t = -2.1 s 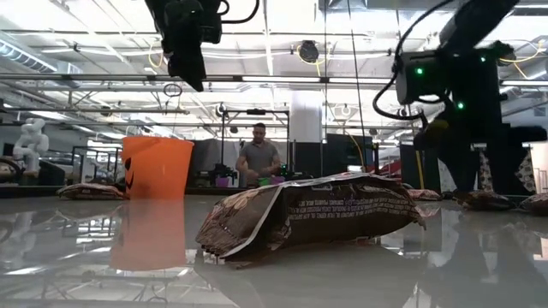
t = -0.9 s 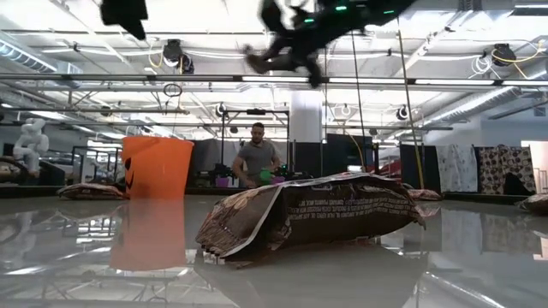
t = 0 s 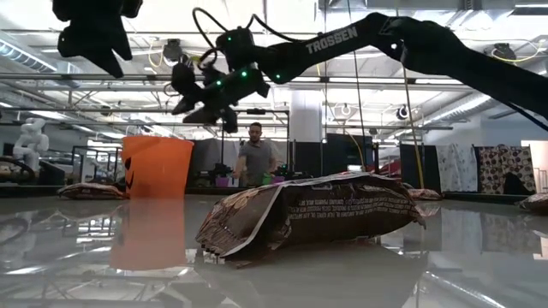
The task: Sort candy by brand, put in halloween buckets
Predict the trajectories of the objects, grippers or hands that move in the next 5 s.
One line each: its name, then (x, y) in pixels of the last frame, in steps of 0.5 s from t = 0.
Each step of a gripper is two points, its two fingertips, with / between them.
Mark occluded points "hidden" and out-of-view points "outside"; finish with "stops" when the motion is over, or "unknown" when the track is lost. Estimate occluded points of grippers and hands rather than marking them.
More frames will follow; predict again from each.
brown wrapped candy bar: hidden hidden hidden hidden hidden hidden (540, 187) (335, 117) (245, 111) (196, 124) (167, 132)
robot's left gripper: (121, 77)/(129, 60) (129, 76)/(135, 60) (176, 31)/(177, 11) (210, 55)/(209, 35) (227, 64)/(228, 42) (229, 64)/(230, 42) (228, 65)/(229, 43) (205, 77)/(205, 56) (152, 103)/(155, 89) stops
robot's right gripper: (172, 112)/(181, 119) (184, 85)/(193, 99) (297, 73)/(305, 86) (432, 66)/(419, 80) outside outside outside (337, 117)/(338, 119) (220, 71)/(221, 73) (169, 96)/(170, 98) (179, 100)/(186, 112)

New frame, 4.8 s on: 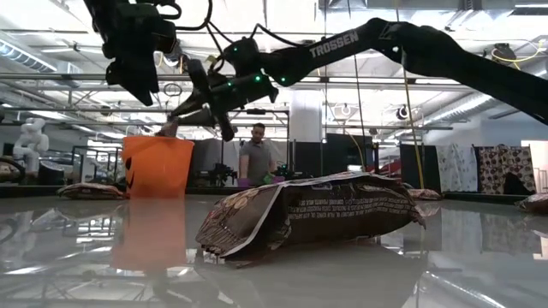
brown wrapped candy bar: hidden hidden hidden hidden hidden hidden hidden hidden hidden (222, 127) (189, 113)
robot's left gripper: (150, 106)/(156, 92) (151, 106)/(156, 93) (155, 104)/(159, 92) (159, 103)/(164, 90) (170, 98)/(175, 84) (170, 98)/(175, 84) (169, 98)/(175, 84) (169, 98)/(176, 84) (169, 98)/(175, 85) (174, 62)/(178, 43) outside
robot's right gripper: (172, 112)/(176, 119) (232, 94)/(239, 106) (331, 143)/(340, 144) (320, 180)/(328, 182) (325, 192)/(336, 194) (320, 177)/(330, 176) (332, 196)/(345, 193) (327, 205)/(341, 202) (318, 205)/(324, 204) (237, 145)/(240, 147) (161, 70)/(164, 73)

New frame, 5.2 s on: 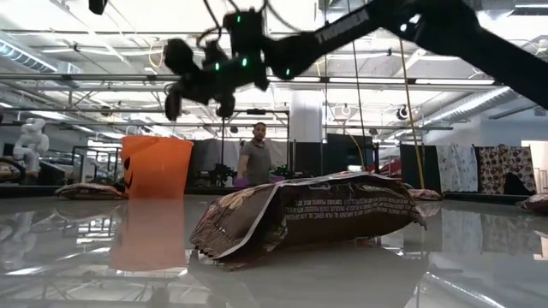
brown wrapped candy bar: (173, 105) (176, 130) hidden hidden hidden hidden hidden hidden hidden hidden hidden
brown wrapped candy bar: (92, 192) (92, 192) (92, 192) (92, 192) (92, 192) (92, 191) (94, 190) (96, 189) (128, 142) (159, 96) hidden
robot's left gripper: outside (167, 1)/outside (160, 14)/outside (142, 82)/(143, 60) (133, 146)/(135, 143) (114, 177)/(112, 185) (107, 198)/(100, 208) (110, 199)/(109, 201) (164, 128)/(166, 127) (168, 98)/(171, 98) (165, 118)/(174, 117)
robot's right gripper: (171, 89)/(174, 91) (167, 111)/(174, 118) (172, 96)/(183, 109) (255, 87)/(265, 101) (299, 60)/(306, 71) (301, 50)/(306, 62) (299, 50)/(305, 62) (295, 40)/(302, 54) (284, 26)/(291, 44) (261, 13)/(270, 33) (320, 42)/(324, 53)

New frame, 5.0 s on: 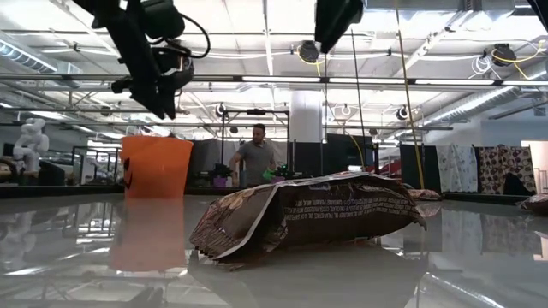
brown wrapped candy bar: hidden hidden hidden hidden hidden hidden hidden (176, 90) (169, 124) (161, 132) (156, 139)
robot's left gripper: (165, 118)/(174, 117) (180, 117)/(194, 111) (269, 114)/(278, 98) (305, 193)/(311, 191) (303, 208)/(308, 209) (295, 201)/(295, 201) (248, 83)/(248, 83) (163, 93)/(163, 93) (155, 120)/(155, 120) (148, 124)/(149, 124) (150, 120)/(157, 115)
robot's right gripper: (320, 42)/(324, 53) (361, 26)/(360, 39) outside/(377, 10) outside outside outside outside/(355, 2) (344, 49)/(345, 54) (374, 111)/(382, 110) (412, 173)/(422, 171) (421, 188)/(433, 186)

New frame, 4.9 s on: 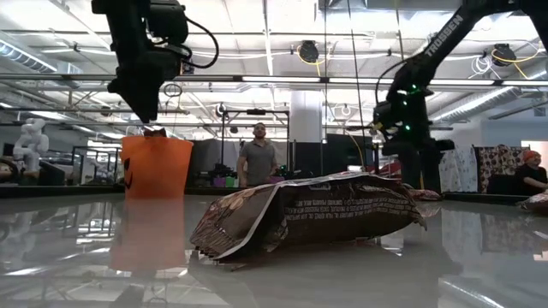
brown wrapped candy bar: (420, 195) (417, 195) (415, 195) (365, 169) (295, 128) (272, 110) (273, 110) (272, 106) (264, 100) (198, 86) (162, 105)
robot's left gripper: (147, 123)/(154, 120) (152, 117)/(159, 112) (152, 117)/(159, 113) (179, 95)/(180, 81) (224, 92)/(227, 75) (236, 119)/(242, 106) (245, 129)/(250, 120) (254, 117)/(258, 109) (250, 107)/(250, 107) (190, 73)/(190, 73) (141, 98)/(141, 98)
robot's right gripper: (417, 185)/(429, 183) (425, 191)/(436, 190) (424, 196)/(428, 196) (376, 163)/(376, 163) (299, 110)/(299, 110) (285, 89)/(285, 89) (285, 88)/(285, 88) (286, 87)/(286, 87) (288, 89)/(289, 91) (302, 97)/(306, 103) (301, 97)/(306, 103)

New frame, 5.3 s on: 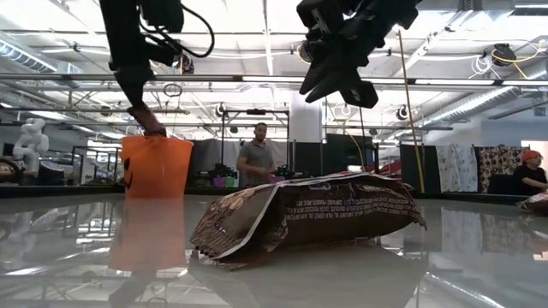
brown wrapped candy bar: hidden hidden hidden hidden hidden hidden hidden hidden (379, 155) (325, 129) (293, 113)
robot's left gripper: (138, 109)/(139, 110) (144, 108)/(146, 111) (215, 45)/(212, 31) (236, 35)/(231, 21) (252, 40)/(246, 25) (258, 31)/(253, 16) (261, 27)/(256, 12) (260, 28)/(256, 12) (260, 63)/(262, 43) (253, 120)/(254, 101) (273, 122)/(275, 107)
robot's right gripper: (302, 94)/(306, 101) (309, 87)/(313, 94) (466, 100)/(469, 107) outside outside outside outside outside (332, 156)/(333, 156) (283, 121)/(283, 121) (282, 117)/(282, 117)

